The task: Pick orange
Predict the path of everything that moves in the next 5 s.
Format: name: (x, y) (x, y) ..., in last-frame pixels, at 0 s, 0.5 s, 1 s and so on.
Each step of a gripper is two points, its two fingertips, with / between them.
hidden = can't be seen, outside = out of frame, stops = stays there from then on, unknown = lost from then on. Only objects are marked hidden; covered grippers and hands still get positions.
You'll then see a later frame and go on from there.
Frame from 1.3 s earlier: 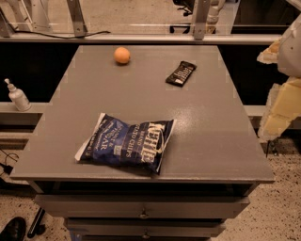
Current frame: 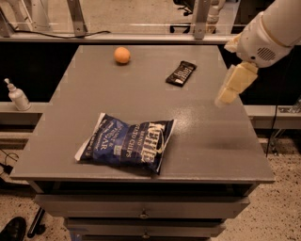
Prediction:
robot gripper: (219, 104)/(226, 47) (191, 90)/(208, 41) (181, 86)/(203, 39) (174, 81)/(197, 37) (165, 72)/(190, 34) (154, 66)/(178, 33) (137, 65)/(161, 36) (128, 67)/(151, 39) (119, 69)/(142, 41) (116, 67)/(136, 43) (117, 62)/(131, 46)

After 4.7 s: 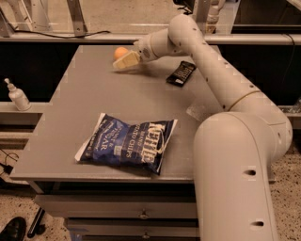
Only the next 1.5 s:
orange: (122, 56) (124, 53) (127, 51) (128, 49)
robot gripper: (114, 66)/(134, 44) (119, 60)/(130, 47) (122, 57)/(130, 46) (123, 56)/(131, 45)

